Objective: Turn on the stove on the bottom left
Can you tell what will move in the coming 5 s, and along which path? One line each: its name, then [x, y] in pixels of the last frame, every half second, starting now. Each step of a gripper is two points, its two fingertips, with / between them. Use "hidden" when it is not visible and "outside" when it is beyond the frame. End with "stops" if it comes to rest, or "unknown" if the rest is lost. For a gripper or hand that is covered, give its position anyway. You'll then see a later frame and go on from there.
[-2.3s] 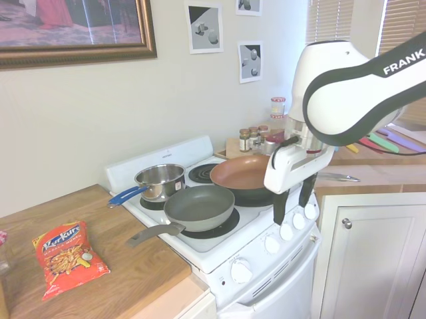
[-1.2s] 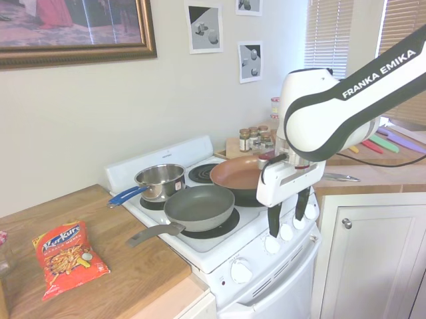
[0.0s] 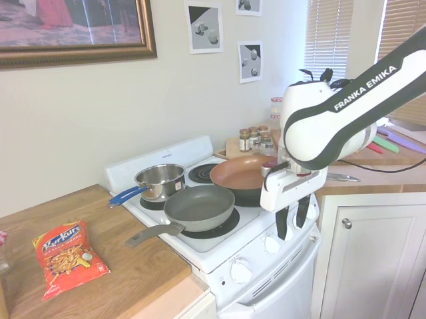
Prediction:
gripper: [290, 227]/[275, 237] [285, 229]/[278, 233] [282, 232]/[282, 232] [283, 240]/[283, 240] [283, 242]/[283, 242] [280, 242]/[280, 242] [275, 241]/[275, 241] [274, 243]/[274, 243] [270, 238]/[270, 238] [267, 238]/[267, 238] [266, 240]/[266, 240]

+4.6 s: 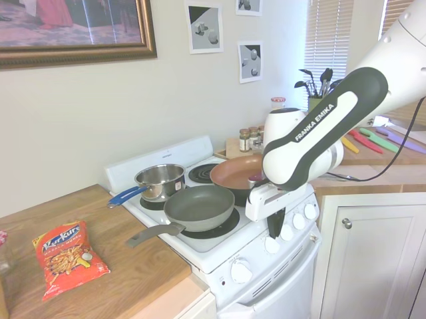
gripper: [266, 238]/[266, 238] [265, 240]/[265, 240] [261, 244]/[261, 244] [261, 245]/[261, 245] [262, 248]/[262, 248] [264, 252]/[264, 252] [264, 253]/[264, 253] [265, 253]/[265, 253] [265, 257]/[265, 257] [256, 261]/[256, 261] [268, 266]/[268, 266]

